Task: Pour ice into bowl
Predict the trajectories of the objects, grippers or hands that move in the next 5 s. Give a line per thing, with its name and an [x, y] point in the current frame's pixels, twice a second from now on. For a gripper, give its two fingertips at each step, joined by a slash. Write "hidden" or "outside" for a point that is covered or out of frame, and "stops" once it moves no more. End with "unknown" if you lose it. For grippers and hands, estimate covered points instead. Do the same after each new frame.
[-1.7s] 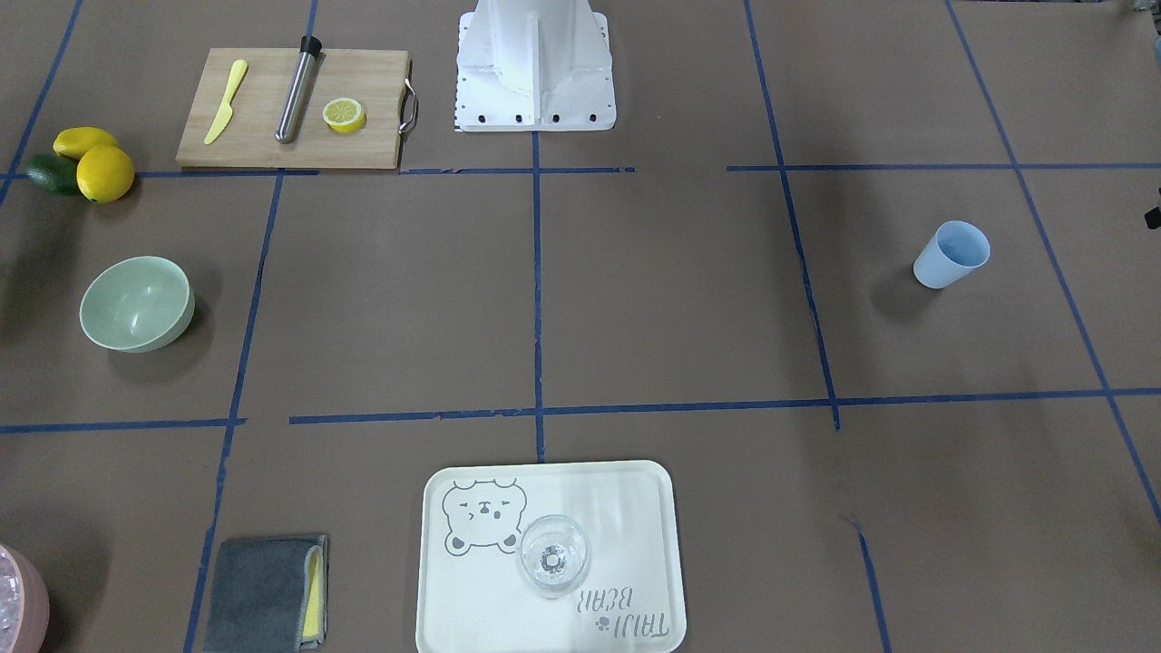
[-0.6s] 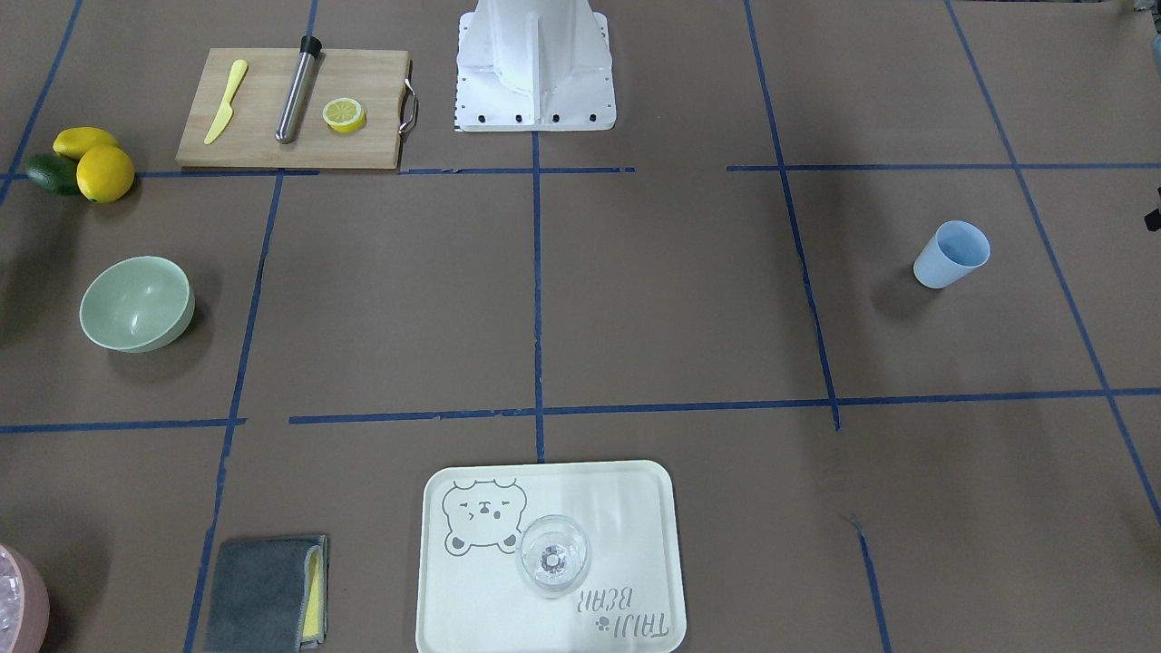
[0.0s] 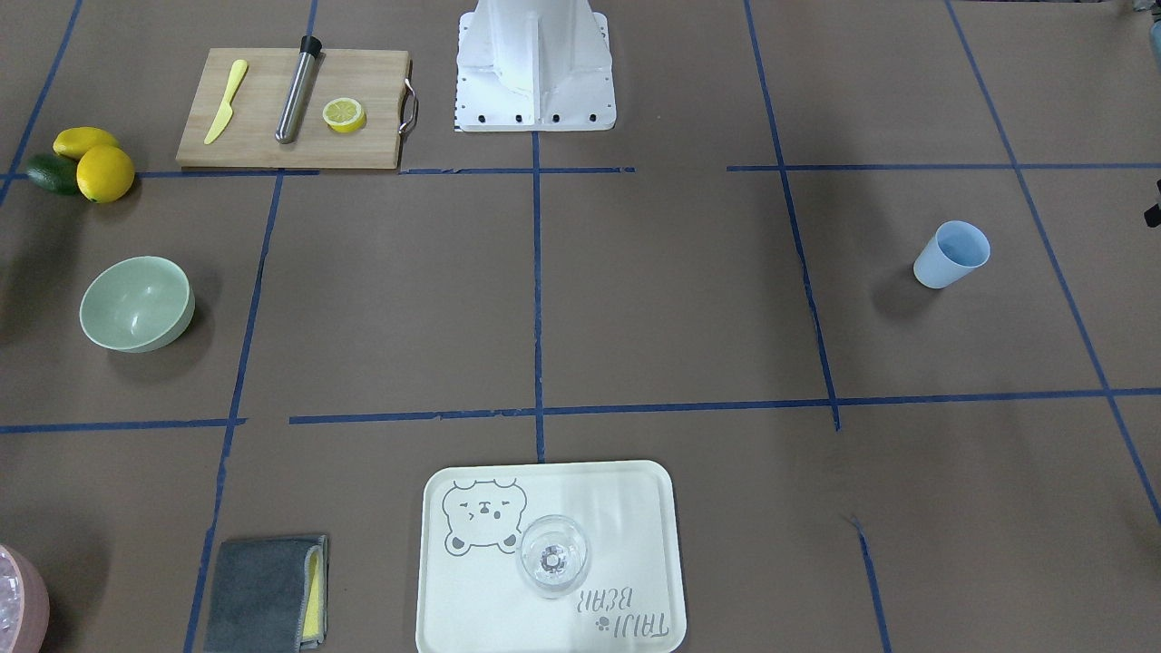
green bowl: [138, 305] [138, 305] [138, 305] [138, 305] [138, 305] [138, 305] [151, 300] [233, 286] [367, 264] [500, 243] [553, 240]
robot's left gripper: outside/[1150, 222] outside/[1147, 220] outside/[1147, 220] outside/[1147, 218] outside/[1146, 218] outside/[1147, 219] outside/[1147, 218] outside/[1150, 220] outside outside outside
robot's right gripper: outside outside outside outside [90, 308]/[23, 317] [138, 300]/[78, 306] [132, 298]/[99, 301] [146, 304]/[144, 305] [286, 297]/[284, 298] [457, 254]/[455, 254] [510, 249]/[507, 249]

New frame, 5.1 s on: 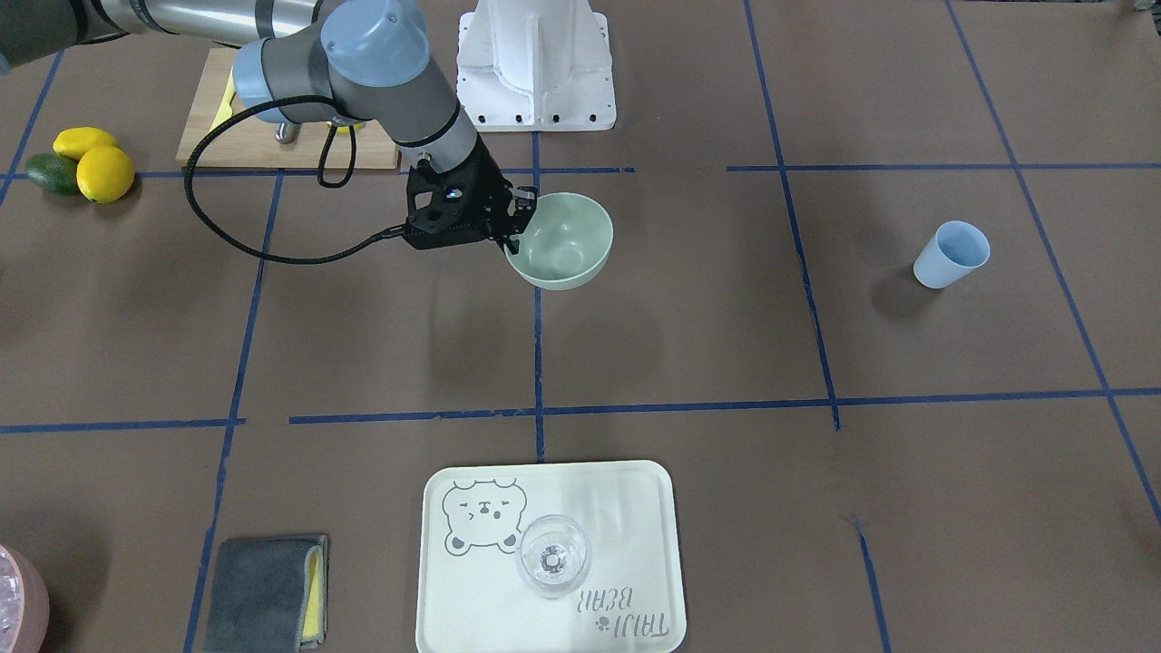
green bowl: [559, 239] [591, 228] [608, 235] [614, 256] stops
robot's left gripper: outside outside outside outside outside [1145, 285]/[1070, 267] [1056, 246]/[990, 231] [1026, 220]/[967, 209] [988, 217]/[932, 218] [971, 215]/[918, 221] [982, 232]/[926, 239]
robot's right gripper: [514, 249]/[511, 249] [555, 225]/[553, 225] [562, 238]/[560, 238] [572, 252]/[569, 252] [581, 254]/[563, 252] [555, 239]/[494, 234] [476, 246]/[413, 244] [454, 241]/[392, 239] stops

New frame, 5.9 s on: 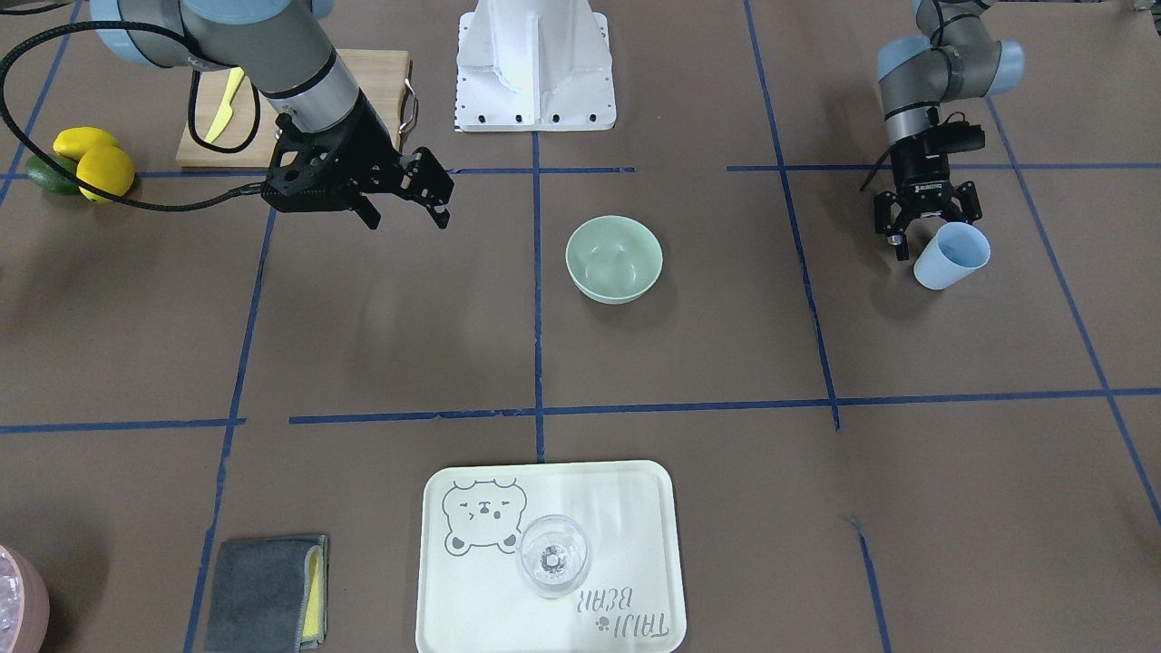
light blue cup: [951, 254] [957, 256] [963, 258] [965, 259] [961, 257] [956, 256] [901, 247] [831, 237] [745, 230] [718, 231] [690, 232]
robot's left gripper: [962, 254]/[906, 261] [980, 259]/[925, 269] [993, 269]/[937, 281] [994, 275]/[938, 288] [982, 283]/[942, 292] [972, 286]/[925, 287] [918, 282]/[866, 277] [853, 277]/[801, 270] [765, 269]/[718, 263] [753, 265]/[715, 271] [713, 259]/[693, 269]
robot's right gripper: [443, 224]/[380, 225] [443, 224]/[380, 225] [443, 225]/[380, 226] [443, 226]/[379, 227] [442, 228]/[378, 228] [440, 229]/[376, 230] [421, 233]/[358, 233] [385, 239]/[322, 236] [330, 259]/[267, 251] [293, 271]/[231, 259] [281, 274]/[219, 261]

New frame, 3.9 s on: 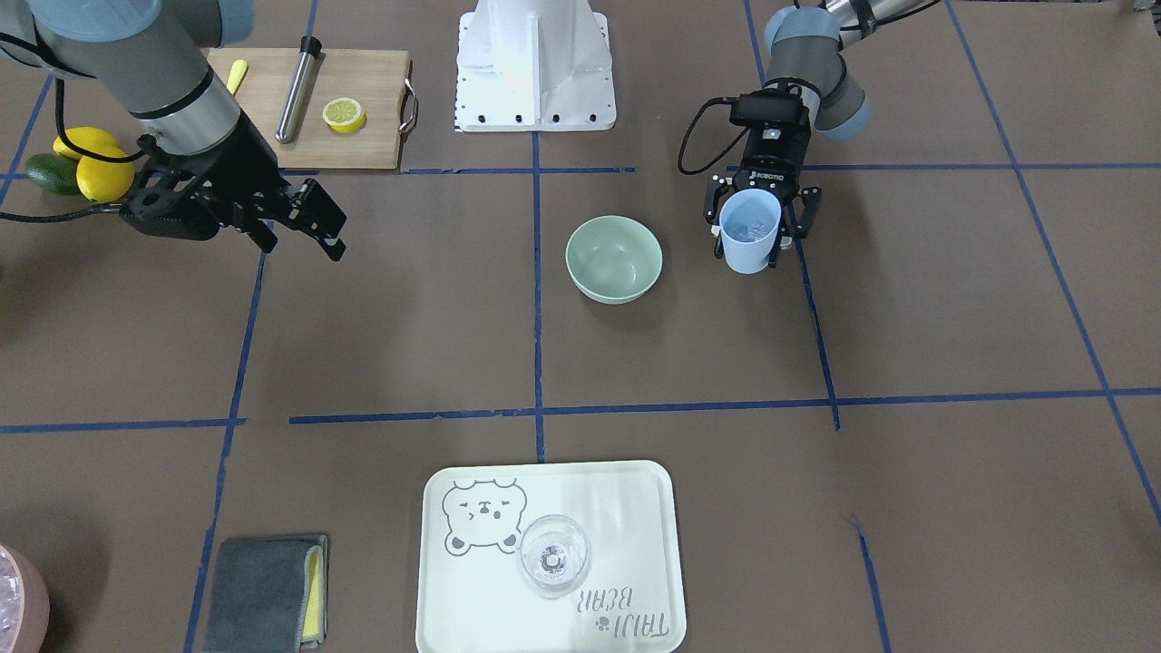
light blue cup: [749, 230] [722, 231] [694, 232] [676, 232] [662, 232] [662, 232] [662, 227] [673, 217] [718, 219] [779, 218] [824, 222]
ice cubes: [747, 238] hidden hidden hidden hidden hidden [610, 272] stops
robot's left gripper: [770, 268]/[722, 260] [757, 267]/[718, 271] [719, 260]/[696, 269] [688, 254]/[686, 263] [667, 255]/[680, 261] [663, 252]/[684, 258] [663, 248]/[686, 255] [680, 235]/[683, 246] [744, 243]/[715, 254] [812, 245]/[768, 253] [852, 248]/[806, 256]
robot's right gripper: [339, 256]/[276, 249] [296, 270]/[234, 259] [282, 273]/[220, 261] [277, 274]/[215, 261] [267, 276]/[206, 261] [259, 277]/[198, 261] [258, 277]/[198, 262] [265, 277]/[205, 265] stops

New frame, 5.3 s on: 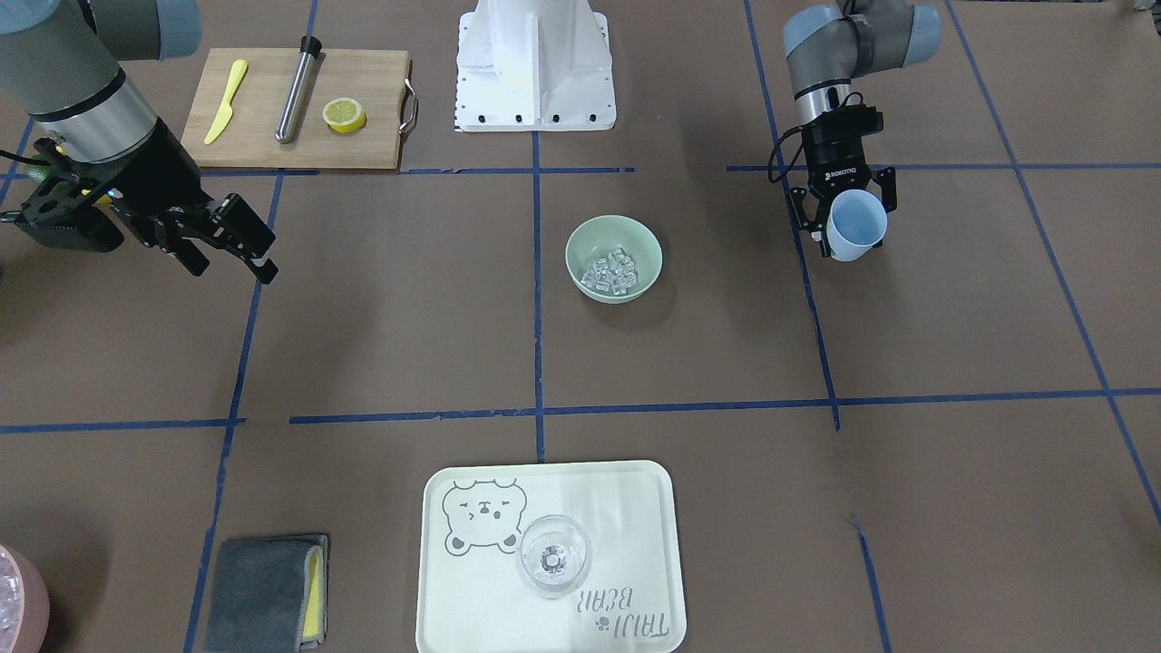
light blue cup: [854, 225] [896, 231] [938, 236] [950, 245] [951, 255] [952, 264] [949, 265] [946, 265] [950, 264] [958, 262] [960, 261]
robot's left gripper: [875, 250]/[830, 259] [909, 255]/[866, 261] [948, 260]/[906, 261] [965, 273]/[922, 276] [968, 285]/[926, 288] [963, 291]/[921, 294] [962, 292]/[920, 295] [966, 282]/[906, 284] [981, 273]/[920, 273] [979, 262]/[920, 258] [967, 244]/[910, 235]
robot's right gripper: [271, 279]/[207, 272] [272, 278]/[208, 271] [271, 276]/[207, 270] [273, 278]/[209, 271] [277, 278]/[213, 271] [280, 278]/[216, 271] [285, 277]/[221, 271] [288, 276]/[224, 271] [289, 275]/[225, 270] stops

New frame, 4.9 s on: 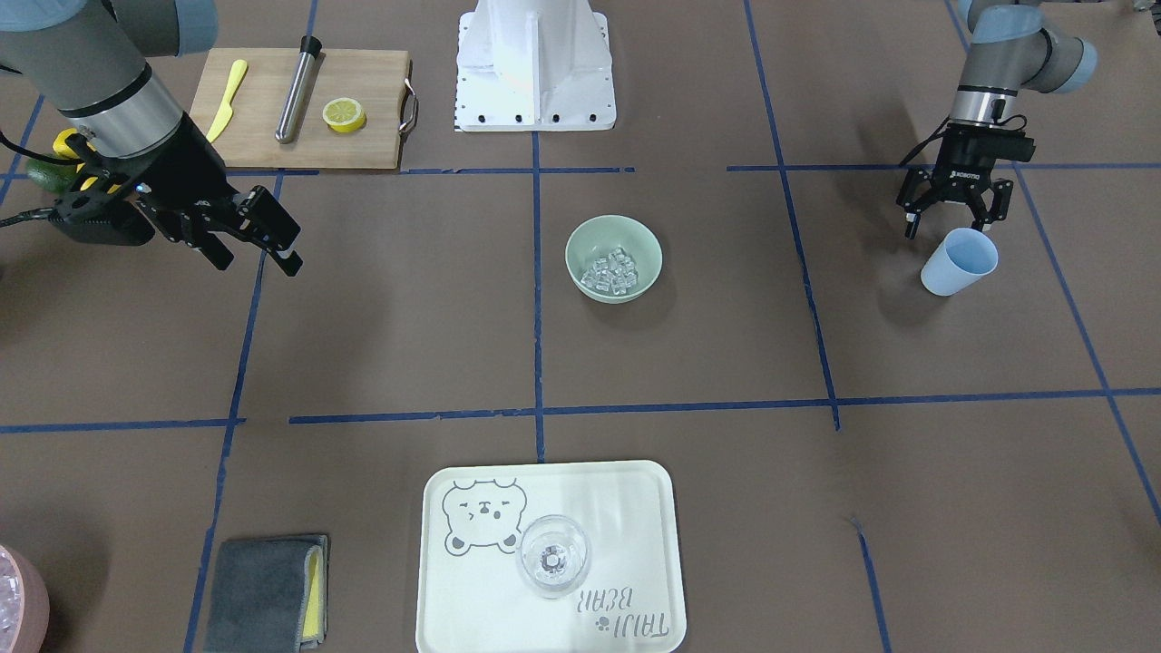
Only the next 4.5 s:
green bowl: [613, 259] [613, 259] [613, 259] [613, 259] [613, 259] [613, 259] [613, 259] [606, 259] [581, 258] [556, 256]
ice cubes: [610, 272] [610, 272] [610, 272] [610, 272] [610, 272] [610, 272] [610, 272] [603, 272] [580, 270] [558, 269]
robot's left gripper: [968, 248]/[910, 239] [976, 216]/[919, 202] [1034, 211]/[972, 195] [1105, 240]/[1035, 223] [1150, 280]/[1078, 262] outside/[1108, 264] stops
robot's right gripper: [295, 271]/[232, 266] [304, 263]/[240, 259] [370, 233]/[307, 234] [457, 209]/[392, 211] [535, 201]/[473, 201] [585, 230]/[525, 226] [601, 259]/[545, 254] [596, 269]/[562, 267] [584, 271]/[580, 271] [542, 265]/[539, 265]

